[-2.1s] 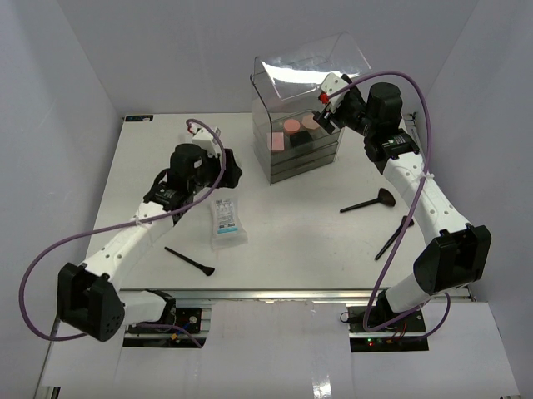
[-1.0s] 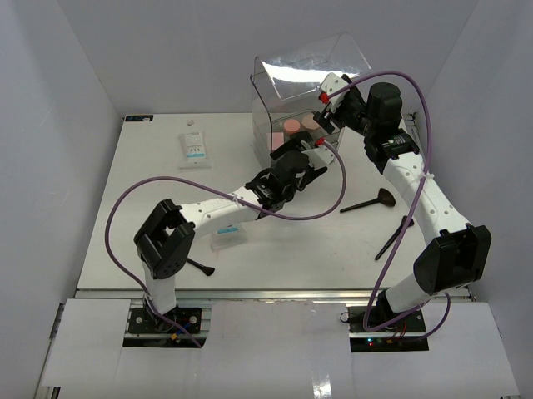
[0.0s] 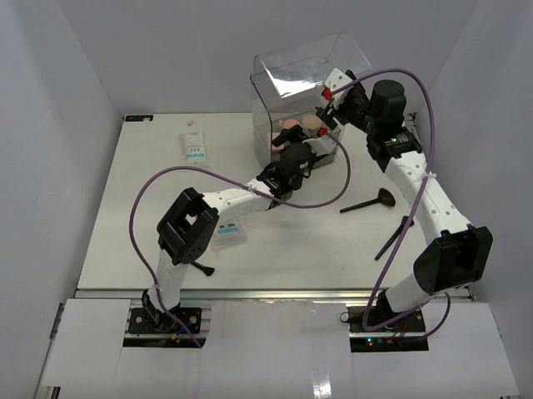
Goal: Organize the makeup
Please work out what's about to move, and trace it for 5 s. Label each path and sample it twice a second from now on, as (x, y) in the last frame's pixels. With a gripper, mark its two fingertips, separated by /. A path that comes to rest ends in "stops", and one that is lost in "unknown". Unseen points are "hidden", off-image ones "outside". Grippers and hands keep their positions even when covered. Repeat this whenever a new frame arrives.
clear organizer lid: (312, 66) (311, 66) (310, 66) (310, 66) (310, 66) (305, 101) (304, 111) stops
robot's left gripper: (285, 129)/(302, 145) (281, 123)/(299, 137) (279, 120)/(297, 133) (281, 125)/(302, 139) (285, 158)/(304, 172) (255, 190)/(277, 202) (214, 183)/(238, 188) (209, 186)/(234, 191) stops
robot's right gripper: (315, 107)/(331, 84) (314, 108)/(330, 85) (316, 106)/(332, 84) (315, 106)/(332, 84) (314, 108)/(330, 86) (315, 153)/(330, 131) (312, 183)/(325, 168) (309, 164)/(317, 169) (307, 150)/(310, 156) (308, 152)/(309, 153) (313, 159)/(314, 160)

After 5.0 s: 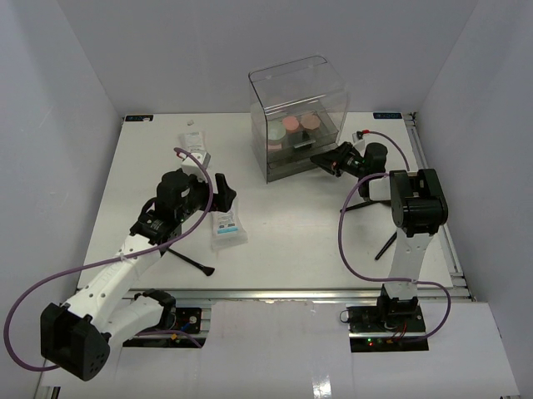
clear organizer drawer: (297, 150) (309, 165) stops
black fan brush: (370, 201) (370, 201) (370, 201) (370, 201) (370, 201) (370, 201) (371, 203) (364, 204) (338, 189) (307, 172) (306, 167)
robot's left gripper: (210, 187)/(235, 192) (213, 190)/(238, 195) (218, 203)/(241, 204) (213, 210)/(238, 208) (210, 208)/(235, 208) (207, 206)/(232, 207) (207, 205)/(232, 206) (207, 207)/(231, 207) (199, 224)/(220, 212) (191, 252)/(211, 233) (191, 261)/(205, 245)
robot's right gripper: (312, 158)/(313, 158) (326, 175)/(326, 176) (324, 183)/(329, 190) (334, 199)/(343, 187) (355, 227)/(354, 202) (361, 209)/(358, 192) (362, 213)/(360, 204) (354, 207)/(353, 204) (308, 171)/(307, 167) (300, 176)/(298, 157) (317, 219)/(320, 196)

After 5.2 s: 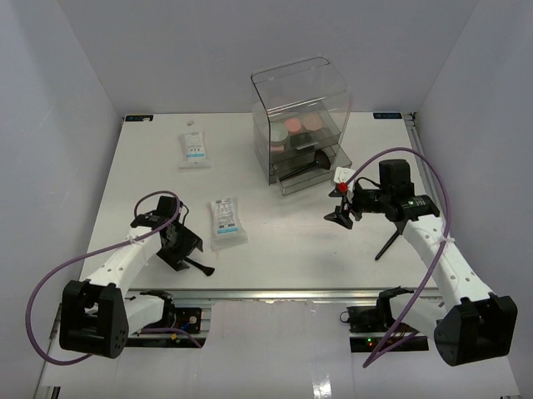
slim black makeup brush: (190, 261) (191, 260) (230, 220) (268, 182) hidden hidden hidden hidden (302, 165) stops
robot's left gripper: (188, 266)/(201, 251) (191, 261)/(193, 258) (196, 226)/(198, 224) (304, 184)/(307, 186) (317, 170)/(319, 173) (314, 158)/(315, 160) (300, 149)/(309, 165) (280, 158)/(299, 182) (227, 181)/(253, 200) (222, 184)/(248, 201) (219, 182)/(246, 198)
robot's right gripper: (323, 217)/(328, 195) (328, 212)/(334, 191) (337, 207)/(344, 186) (353, 201)/(364, 182) (360, 200)/(372, 183) (361, 202)/(373, 184) (362, 203)/(375, 185) (384, 208)/(397, 188) (392, 251)/(388, 223) (392, 246)/(386, 230) (386, 234)/(385, 231)

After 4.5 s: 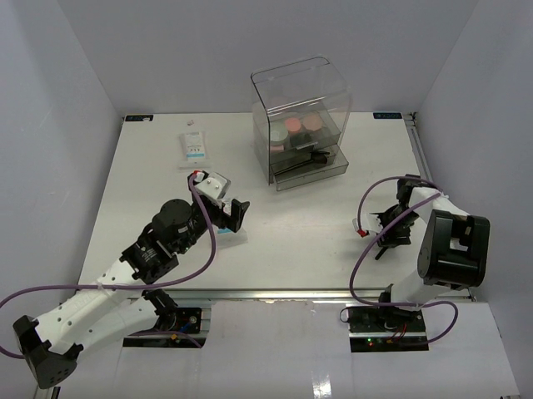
clear organizer drawer: (307, 163) (307, 163) (307, 163) (307, 163) (307, 163) (307, 163) (307, 163) (307, 163) (307, 162) (303, 156) (299, 150)
slim black makeup brush: (395, 238) (388, 231) (370, 213) (354, 195) hidden hidden (303, 165) (303, 165) (303, 165) hidden hidden
robot's left gripper: (222, 184)/(248, 201) (219, 182)/(246, 198) (215, 182)/(242, 196) (211, 180)/(239, 193) (208, 179)/(235, 191) (209, 179)/(236, 191) (241, 144)/(266, 153) (268, 97)/(288, 93) stops
robot's right gripper: (392, 246)/(386, 230) (386, 234)/(385, 231) (370, 222)/(369, 219) (323, 175)/(322, 171) (300, 160)/(300, 156) (306, 170)/(305, 157) (314, 209)/(314, 209) (313, 193)/(312, 193) (311, 187)/(311, 186) (305, 163)/(305, 160) (308, 173)/(310, 167)

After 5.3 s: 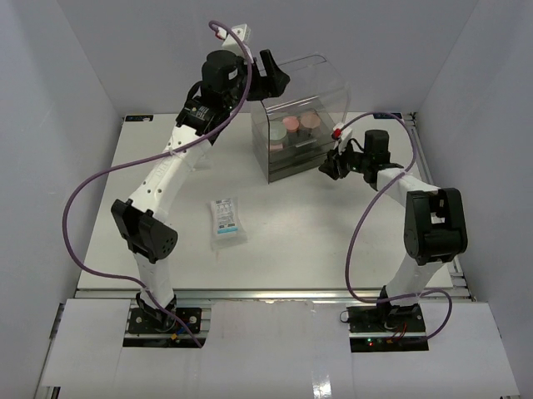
clear organizer drawer: (299, 160) (299, 160) (299, 160) (299, 160) (305, 169) (310, 177) stops
robot's left gripper: (264, 79)/(288, 77) (199, 114)/(229, 116) (184, 181)/(212, 180) (184, 192)/(211, 189) (195, 207)/(221, 203) (201, 220)/(226, 215) (204, 221)/(230, 217) (206, 223)/(231, 219) (212, 218)/(236, 216) (214, 222)/(234, 221) (216, 226)/(227, 225)
robot's right gripper: (318, 169)/(323, 162) (306, 173)/(311, 175) (306, 160)/(308, 165) (307, 159)/(308, 160) (318, 175)/(318, 176) (325, 188)/(325, 188) (330, 182)/(334, 192) (338, 192)/(348, 189) (348, 201)/(367, 183) (348, 208)/(365, 188) (349, 209)/(366, 189)

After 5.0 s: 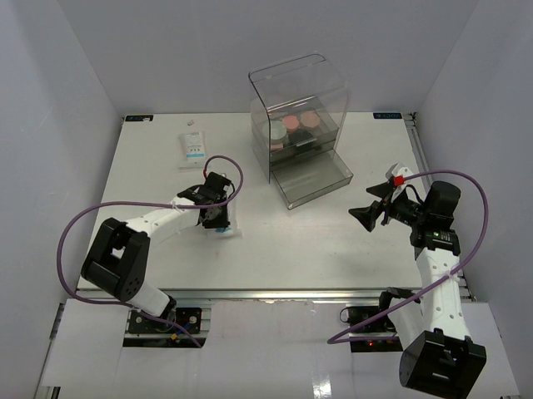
white packet with blue label: (223, 219) (278, 190) (323, 168) (336, 155) (330, 165) stops
robot's left gripper: (218, 225)/(225, 225) (253, 208)/(254, 208) (322, 177)/(323, 176) (335, 162)/(336, 162) (329, 168)/(330, 168) (326, 175)/(332, 173) (322, 174)/(338, 171) (279, 173)/(296, 176) (185, 156)/(199, 147) (179, 142)/(194, 136) (191, 146)/(193, 145)
robot's right gripper: (349, 209)/(366, 189) (350, 208)/(367, 189) (356, 206)/(374, 187) (361, 204)/(381, 187) (362, 204)/(381, 187) (362, 204)/(382, 188) (362, 204)/(382, 188) stops

